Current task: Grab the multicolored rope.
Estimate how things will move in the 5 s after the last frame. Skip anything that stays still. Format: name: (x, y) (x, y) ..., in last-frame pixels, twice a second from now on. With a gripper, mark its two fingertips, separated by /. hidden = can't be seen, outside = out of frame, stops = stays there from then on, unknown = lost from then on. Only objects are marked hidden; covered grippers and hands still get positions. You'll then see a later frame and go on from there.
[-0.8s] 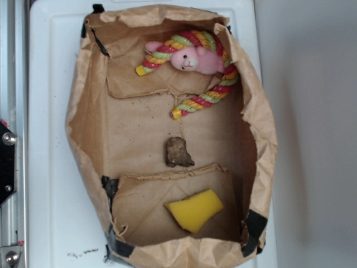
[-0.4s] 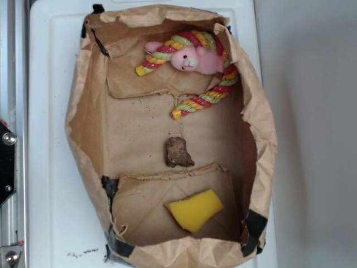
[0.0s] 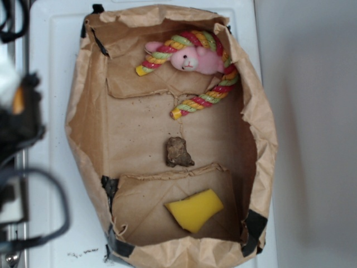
robot's right gripper: (46, 106)/(51, 187) (120, 80)/(136, 140) (166, 96)/(181, 149) (153, 83)/(167, 134) (145, 69)/(163, 120) (144, 65)/(171, 110) (172, 56)/(201, 93) (178, 52)/(205, 89) (170, 44)/(196, 82) (156, 30)/(185, 68) (155, 27)/(185, 64)

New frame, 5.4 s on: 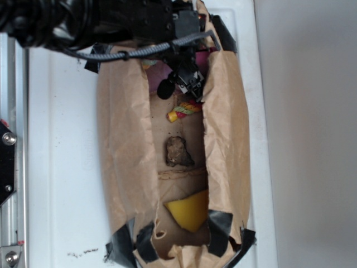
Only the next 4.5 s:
multicolored rope: (194, 68) (194, 68) (193, 68) (190, 68) (187, 68) (185, 67) (183, 66) (183, 70) (184, 74) (186, 82)
robot's right gripper: (159, 30)/(187, 65) (163, 33)/(189, 67) (164, 39)/(185, 67) (154, 40)/(168, 57) (150, 38)/(161, 51) (147, 31)/(158, 44) (151, 41)/(162, 54) (153, 47)/(163, 60) (170, 63)/(176, 79) (182, 75)/(187, 95)

